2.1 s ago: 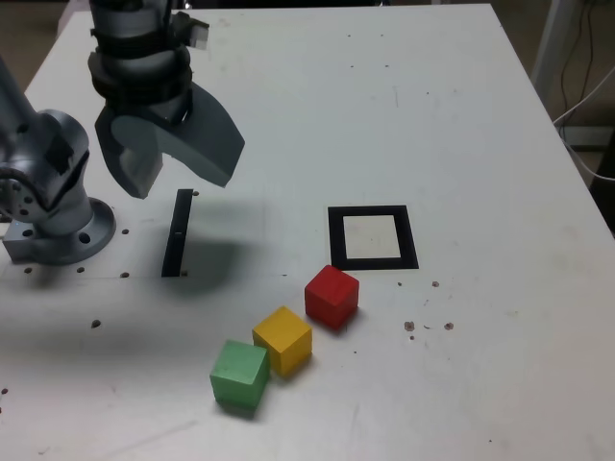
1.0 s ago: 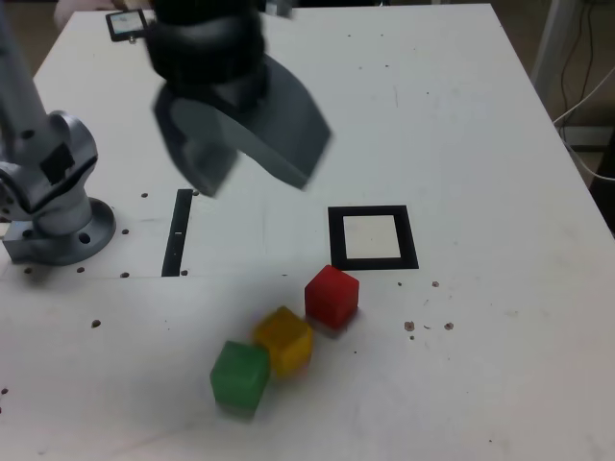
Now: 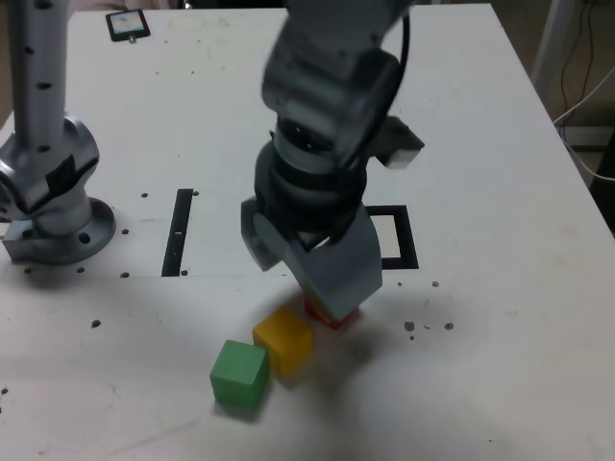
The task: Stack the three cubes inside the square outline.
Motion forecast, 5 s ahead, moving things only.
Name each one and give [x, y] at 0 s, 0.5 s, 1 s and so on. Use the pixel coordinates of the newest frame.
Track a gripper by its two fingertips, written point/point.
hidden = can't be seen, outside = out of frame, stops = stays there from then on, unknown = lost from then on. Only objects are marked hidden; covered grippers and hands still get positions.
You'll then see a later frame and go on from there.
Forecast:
red cube: [332, 298] [329, 296] [320, 289] [308, 274] [318, 253] [341, 232] [363, 211] [364, 222] stops
gripper: [347, 327]/[286, 259] [361, 338]/[306, 284] [337, 303]/[303, 275] [311, 276]/[301, 267] [336, 204]/[327, 199] [353, 192]/[344, 190] [357, 215]/[348, 213] [367, 227]/[349, 223] [423, 229]/[343, 212] [429, 219]/[344, 203] [363, 242]/[284, 189]

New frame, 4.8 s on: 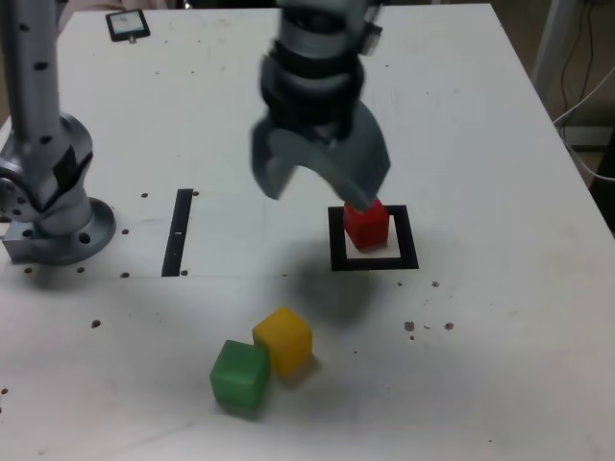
yellow cube: [283, 340] [283, 340] [283, 340] [283, 340] [283, 340] [283, 340] [292, 318] [325, 210] [357, 185] [370, 179] [370, 183]
gripper: [373, 220]/[288, 182] [334, 318]/[270, 248] [312, 356]/[257, 287] [315, 368]/[266, 306] [312, 368]/[274, 319] [299, 343]/[282, 322] [306, 328]/[292, 312] [338, 210]/[321, 199] [369, 184]/[351, 178] [378, 176]/[358, 173] [375, 185]/[352, 181]

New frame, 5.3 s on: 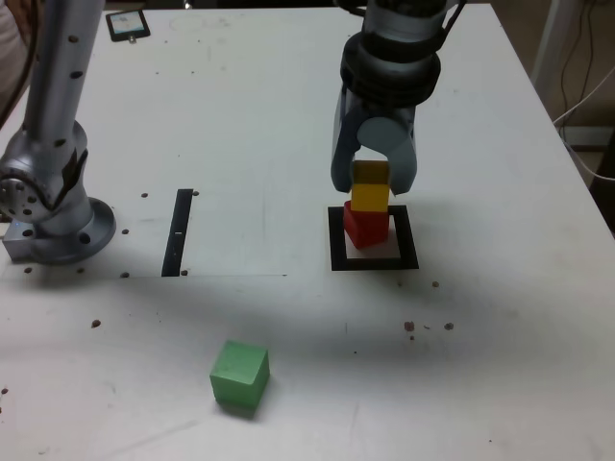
green cube: [240, 374] [240, 374] [240, 374] [240, 374] [240, 374] [240, 374] hidden hidden [246, 370] [261, 322] [306, 207]
gripper: [392, 187]/[358, 181] [428, 194]/[344, 178] [427, 162]/[335, 146] [306, 221]/[206, 189] [272, 326]/[162, 306] [292, 403]/[189, 379] [298, 404]/[218, 385] [274, 390]/[219, 374] [268, 380]/[233, 368] [256, 329]/[239, 324] [320, 200]/[303, 197]

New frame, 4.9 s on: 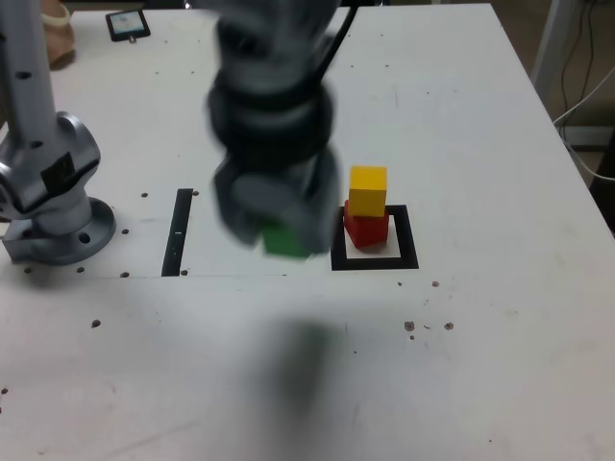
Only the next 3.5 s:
green cube: [288, 228] [354, 148] [359, 150] [364, 153] [370, 162] stops
gripper: [290, 234]/[273, 230] [362, 151]/[347, 148] [363, 158]/[348, 154] [377, 163]/[352, 158] [431, 176]/[352, 157] [436, 167]/[346, 147] [350, 150]/[255, 133] [240, 179]/[150, 165]

